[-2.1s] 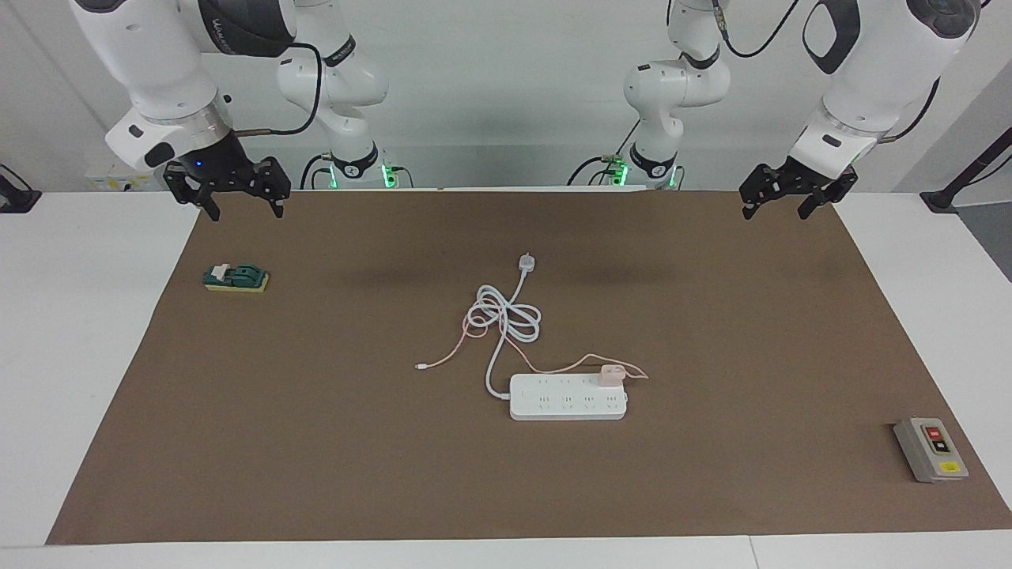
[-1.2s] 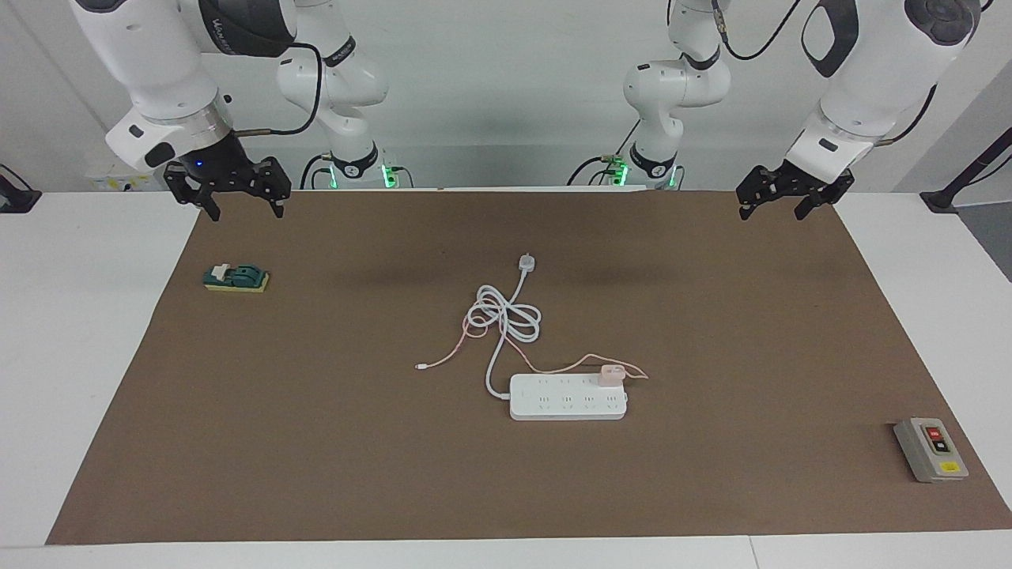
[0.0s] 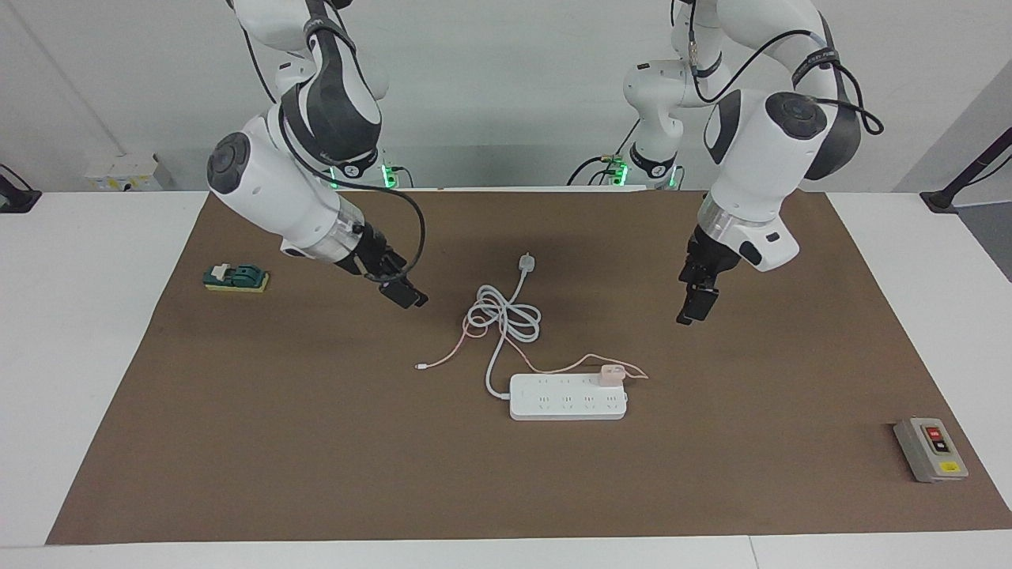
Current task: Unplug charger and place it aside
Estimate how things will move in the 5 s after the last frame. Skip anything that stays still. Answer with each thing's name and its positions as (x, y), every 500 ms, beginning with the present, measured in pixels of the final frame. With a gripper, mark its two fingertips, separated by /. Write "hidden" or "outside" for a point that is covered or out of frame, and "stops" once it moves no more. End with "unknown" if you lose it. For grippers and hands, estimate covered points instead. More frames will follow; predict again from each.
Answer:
robot's left gripper: (685, 321)/(686, 282) (668, 345)/(663, 304) (650, 373)/(643, 330) (653, 395)/(639, 351) (621, 395)/(612, 356) (618, 391)/(610, 360) (615, 384)/(612, 371) stops
robot's right gripper: (404, 268)/(423, 301) (459, 310)/(465, 355) (496, 340)/(501, 387) (525, 374)/(530, 420) (540, 371)/(545, 416) (537, 374)/(544, 418) (538, 373)/(546, 416) (522, 375)/(530, 418) stops

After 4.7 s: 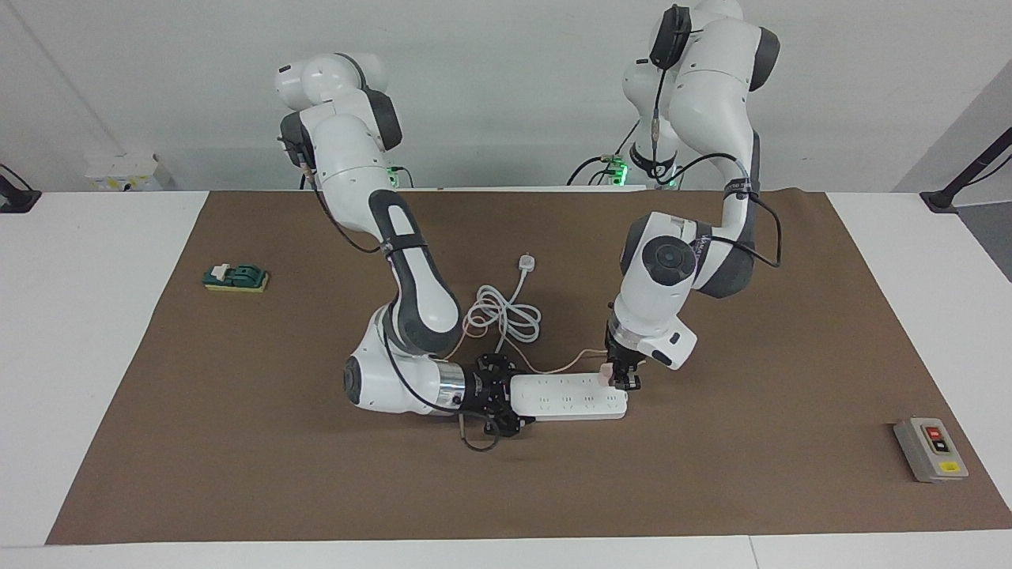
pink charger with cable: (612, 375) (626, 367) (687, 333) (754, 296) (792, 271) (775, 288) (740, 324) (729, 335) stops
robot's left gripper: (616, 384)/(612, 371) (630, 378)/(626, 364) (681, 360)/(676, 346) (771, 302)/(769, 288) (794, 277)/(801, 267) (790, 275)/(802, 271) (780, 276)/(816, 267) (784, 266)/(827, 257) (789, 225)/(835, 217) (778, 200)/(827, 193) (776, 191)/(828, 186)
robot's right gripper: (524, 377)/(531, 418) (524, 377)/(532, 418) (524, 377)/(532, 418) (532, 375)/(540, 418) (500, 365)/(508, 411) (431, 330)/(444, 373) (329, 307)/(359, 336) (241, 295)/(288, 307) (192, 264)/(253, 265) (181, 220)/(244, 217) (190, 203)/(250, 199)

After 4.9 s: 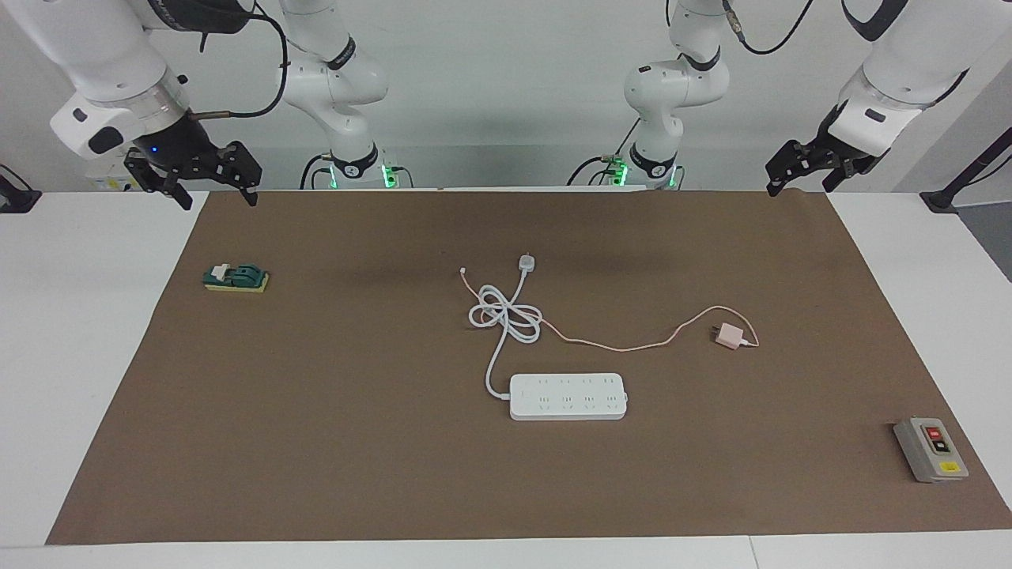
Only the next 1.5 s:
robot's left gripper: (775, 191)/(826, 187) (778, 186)/(830, 181) (770, 200)/(821, 197) (764, 217)/(814, 213)

